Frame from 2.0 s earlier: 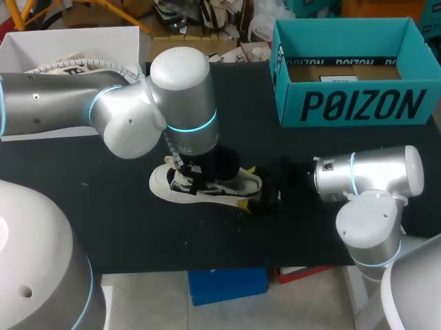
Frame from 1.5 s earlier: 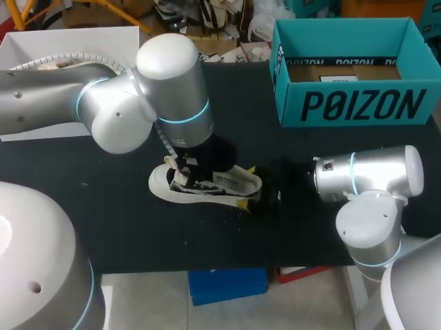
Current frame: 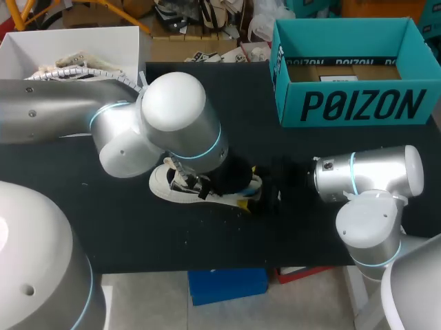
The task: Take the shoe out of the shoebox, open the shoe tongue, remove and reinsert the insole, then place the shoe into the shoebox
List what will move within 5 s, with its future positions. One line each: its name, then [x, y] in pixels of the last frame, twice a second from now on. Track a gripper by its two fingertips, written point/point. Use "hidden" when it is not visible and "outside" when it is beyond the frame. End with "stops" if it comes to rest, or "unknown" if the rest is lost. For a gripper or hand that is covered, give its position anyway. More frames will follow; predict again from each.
blue and white insole: [209, 185] [211, 184] [212, 183] [207, 162] [210, 117] [205, 112] [207, 105] [218, 82] [222, 82] [216, 87] [214, 83]
robot's left gripper: [231, 182]/[224, 194] [245, 179]/[238, 191] [244, 183]/[243, 186] [222, 148]/[220, 151] [211, 93]/[209, 97] [206, 90]/[204, 93] [206, 87]/[205, 90] [207, 52]/[206, 56] [208, 51]/[206, 54] stops

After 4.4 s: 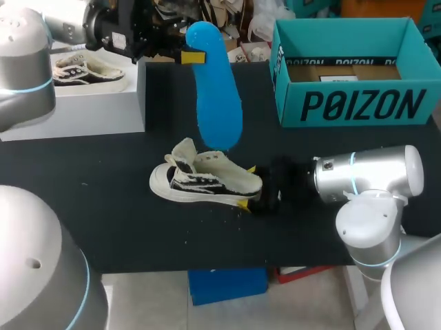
blue and white insole: [216, 88] [214, 84] [214, 79] [219, 64] [220, 56] stops
robot's left gripper: [208, 52]/[206, 54] [207, 54]/[206, 55] [210, 41]/[209, 42] [214, 23]/[213, 24] [214, 10]/[213, 12] stops
robot's right gripper: [237, 202]/[243, 179] [237, 202]/[243, 179] [237, 202]/[243, 179] [237, 202]/[243, 179] [237, 202]/[243, 179] [251, 203]/[254, 175] [258, 198]/[257, 171] [254, 194]/[257, 167] [250, 195]/[251, 168] [244, 196]/[245, 168] [240, 196]/[241, 169]

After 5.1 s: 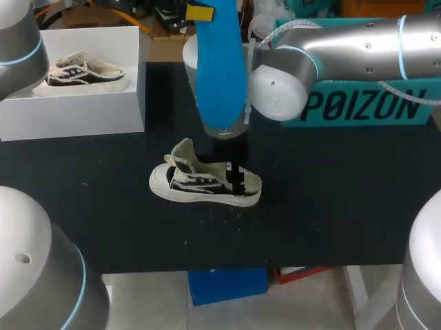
robot's right gripper: [240, 196]/[240, 169] [235, 196]/[236, 168] [237, 196]/[239, 168] [239, 197]/[242, 169] [242, 201]/[246, 173] [245, 203]/[249, 175] [250, 206]/[253, 178] [264, 190]/[266, 162] [254, 181]/[258, 155] [242, 179]/[245, 155] [233, 175]/[236, 151]

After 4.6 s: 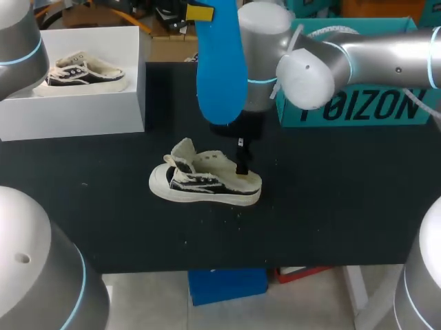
black and white canvas shoe: [205, 179] [205, 179] [205, 179] [205, 179] [204, 176] [206, 159] [209, 138] [213, 133] [220, 125] [228, 117] [231, 119]
robot's right gripper: [240, 178]/[243, 155] [231, 175]/[234, 151] [221, 172]/[224, 160] [214, 174]/[216, 168] [214, 172]/[214, 172] [216, 150]/[216, 150] [221, 132]/[221, 132] [224, 131]/[224, 131] [239, 123]/[239, 123] [243, 121]/[243, 121] [249, 127]/[249, 127]

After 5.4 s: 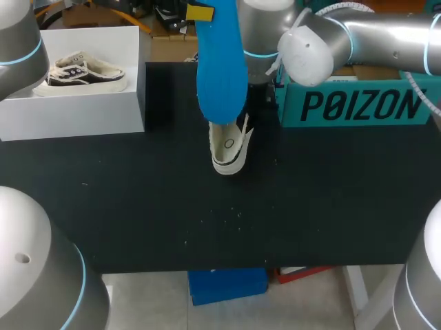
black and white canvas shoe: [230, 126] [224, 133] [221, 141] stops
robot's right gripper: [243, 131]/[243, 131] [238, 137]/[239, 137] [232, 148]/[233, 148] [218, 138]/[237, 143] [224, 115]/[250, 133] [235, 110]/[250, 134] [249, 106]/[249, 130] [252, 106]/[249, 130] [252, 112]/[251, 137] [255, 113]/[254, 139] [249, 109]/[250, 135]

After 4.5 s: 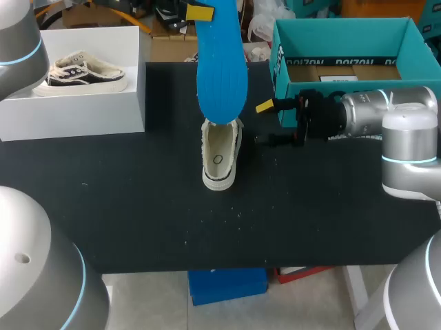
blue and white insole: [220, 56] [225, 57] [229, 59] [236, 70] [238, 117] [241, 134] [242, 159] [238, 179] [234, 190] [233, 199] [229, 190]
robot's left gripper: [214, 12]/[213, 13] [214, 12]/[213, 13] [231, 33]/[230, 36] [242, 50]/[241, 55] [234, 117]/[232, 121] [226, 130]/[225, 134] [236, 183]/[234, 186] [233, 198]/[232, 200] [227, 220]/[226, 222] [232, 231]/[231, 233] [230, 224]/[229, 225]

